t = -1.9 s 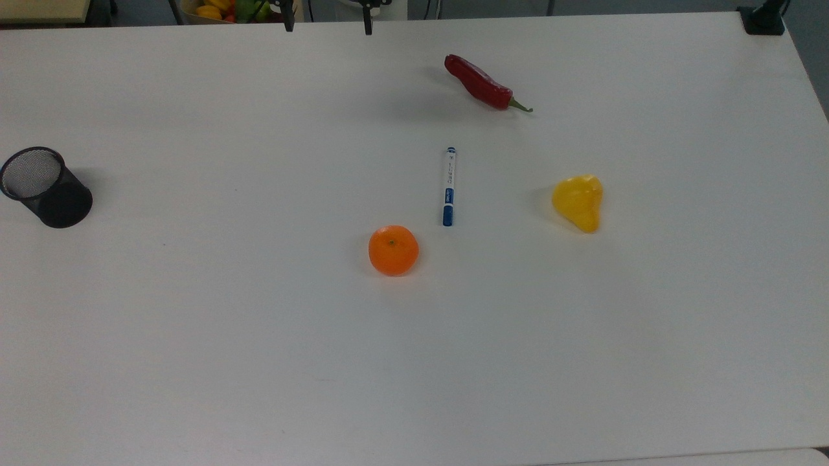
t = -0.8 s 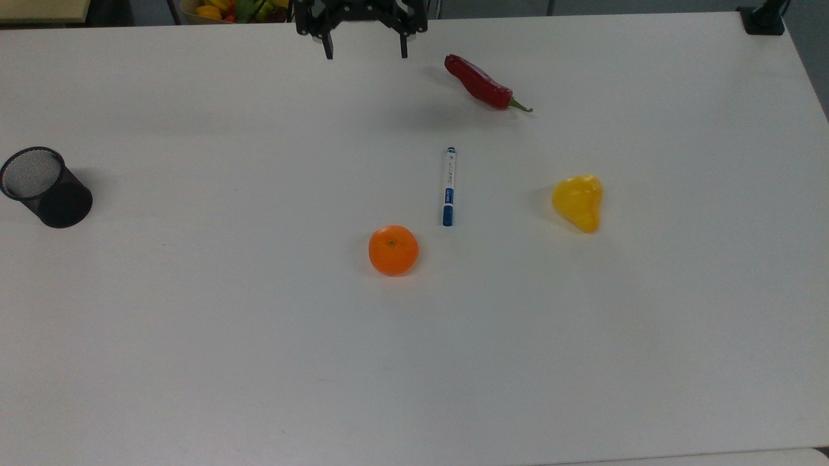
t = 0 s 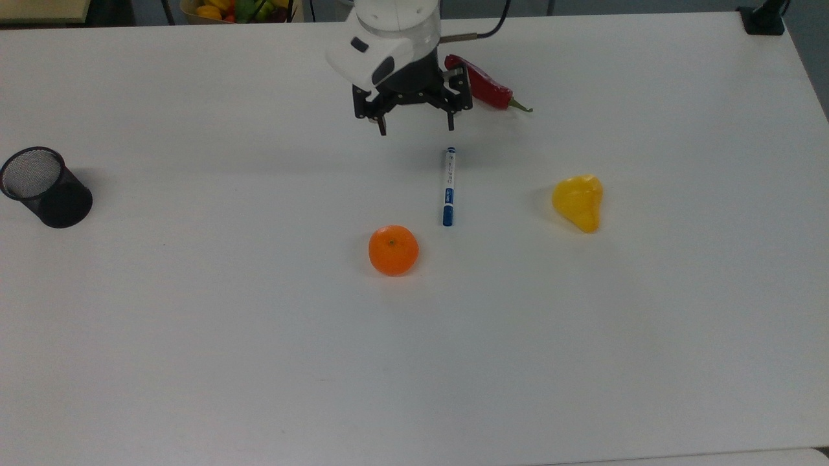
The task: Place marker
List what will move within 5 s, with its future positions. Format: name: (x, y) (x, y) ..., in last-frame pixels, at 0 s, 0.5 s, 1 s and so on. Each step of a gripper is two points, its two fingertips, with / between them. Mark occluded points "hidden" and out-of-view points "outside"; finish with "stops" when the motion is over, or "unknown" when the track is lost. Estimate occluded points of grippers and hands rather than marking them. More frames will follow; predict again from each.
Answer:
blue and white marker: (449, 186) (449, 186) (449, 186) (449, 186) (449, 186) (450, 186) (446, 182) (426, 152) (390, 93) (345, 40) (266, 40)
gripper: (385, 136)/(447, 131) (411, 165)/(469, 162) (419, 189)/(473, 189) (422, 198)/(470, 197) (430, 204)/(470, 203) (446, 206)/(455, 206) (444, 204)/(454, 204) (424, 178)/(434, 179) (388, 109)/(399, 109) (347, 50)/(359, 50) (298, 45)/(310, 46)

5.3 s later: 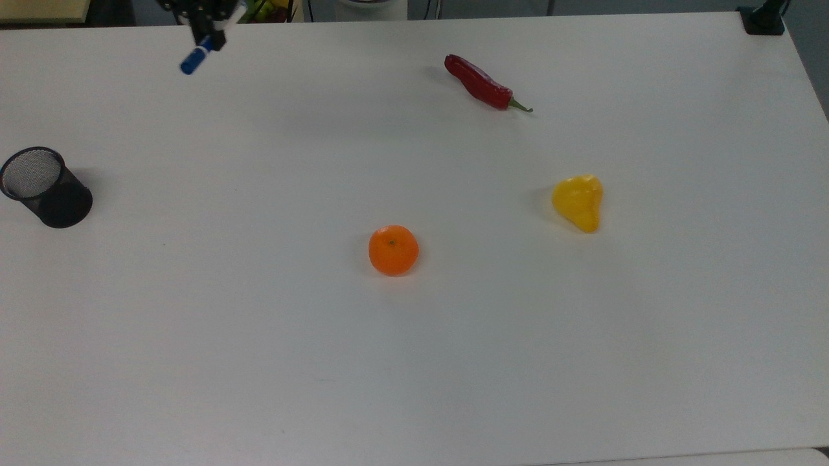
blue and white marker: (214, 40) (56, 67) (25, 103) (0, 139) (0, 160) (3, 168) (31, 182) stops
gripper: (204, 48)/(217, 50) (50, 73)/(61, 78) outside outside outside outside outside/(9, 194) outside/(16, 191) outside/(28, 142) (59, 44)/(111, 69) outside/(230, 0)

